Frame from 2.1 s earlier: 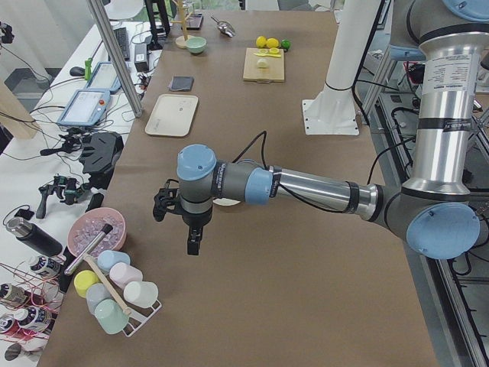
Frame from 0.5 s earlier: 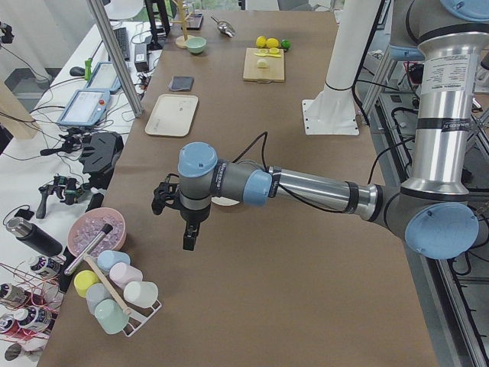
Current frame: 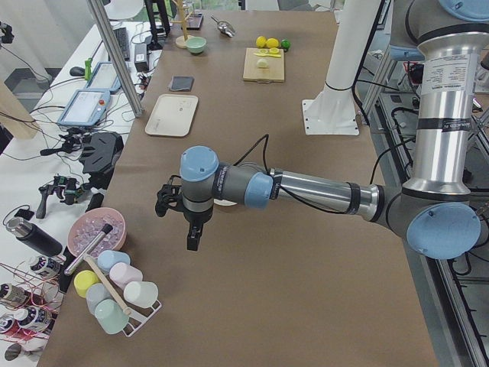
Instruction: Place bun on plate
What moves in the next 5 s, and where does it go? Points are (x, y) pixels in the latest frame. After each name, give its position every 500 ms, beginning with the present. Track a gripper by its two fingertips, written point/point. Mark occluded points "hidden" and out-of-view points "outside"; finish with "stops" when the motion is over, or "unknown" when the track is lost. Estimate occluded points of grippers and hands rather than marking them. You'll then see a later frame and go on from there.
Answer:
robot's left gripper: (196, 246)/(202, 221) (205, 257)/(213, 231) (205, 264)/(210, 237) (201, 255)/(206, 228) (198, 255)/(205, 229) (199, 253)/(205, 227) (200, 247)/(206, 222) (209, 212)/(213, 191) (218, 199)/(222, 180) (219, 206)/(224, 187) (221, 212)/(225, 193)

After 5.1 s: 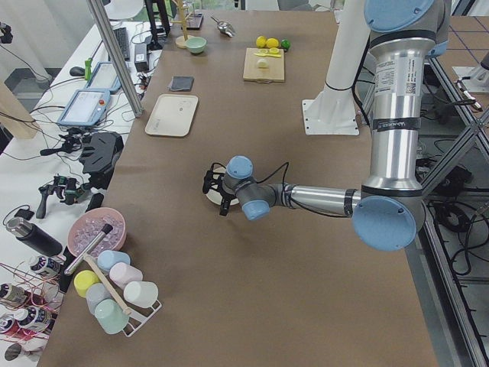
round cream plate: (228, 186) (230, 184) (231, 182) (230, 169) (227, 148) (235, 131) (243, 115) (246, 110) stops
robot's left gripper: (222, 212)/(226, 193) (225, 210)/(229, 195) (227, 203)/(227, 201) (229, 195)/(230, 194) (220, 157)/(220, 156) (238, 126)/(237, 125) (248, 122)/(248, 121) (244, 126)/(243, 118) (229, 128)/(229, 113) (221, 130)/(221, 114) (219, 130)/(219, 114)
robot's right gripper: (237, 9)/(238, 4) (237, 9)/(238, 4) (237, 9)/(238, 4) (238, 9)/(238, 4) (236, 9)/(237, 4) (233, 10)/(233, 6) (226, 19)/(226, 14) (229, 30)/(230, 25) (237, 48)/(238, 41) (251, 58)/(252, 51) (259, 67)/(261, 59)

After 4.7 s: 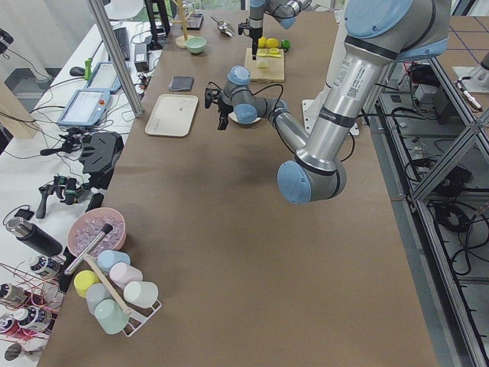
small white bun: (262, 63) (262, 63) (262, 64) (258, 72) (254, 80) hidden hidden hidden hidden hidden hidden
robot's left gripper: (220, 130)/(220, 114) (219, 130)/(219, 115) (217, 131)/(218, 115) (214, 132)/(216, 116) (210, 140)/(212, 124) (209, 145)/(210, 129) (208, 146)/(209, 130) (206, 146)/(208, 130) (206, 147)/(207, 130) (205, 147)/(206, 131) (200, 148)/(202, 132)
robot's right gripper: (254, 61)/(255, 54) (261, 68)/(262, 60) (262, 68)/(263, 65) (259, 66)/(259, 65) (255, 78)/(256, 77) (249, 95)/(249, 94) (246, 108)/(247, 106) (250, 112)/(250, 106) (246, 110)/(247, 100) (240, 103)/(242, 93) (240, 83)/(242, 74)

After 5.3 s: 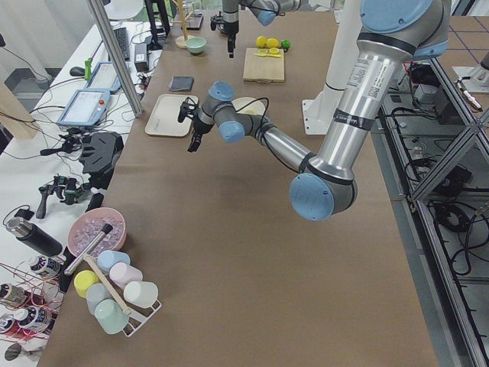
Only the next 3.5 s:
robot's left gripper: (191, 151)/(195, 135) (182, 167)/(188, 151) (171, 209)/(179, 190) (187, 258)/(196, 233) (205, 277)/(210, 248) (206, 281)/(210, 252) (206, 281)/(210, 252) (202, 277)/(207, 248)
robot's right gripper: (233, 62)/(235, 53) (228, 32)/(228, 24) (235, 10)/(234, 2) (246, 0)/outside stops

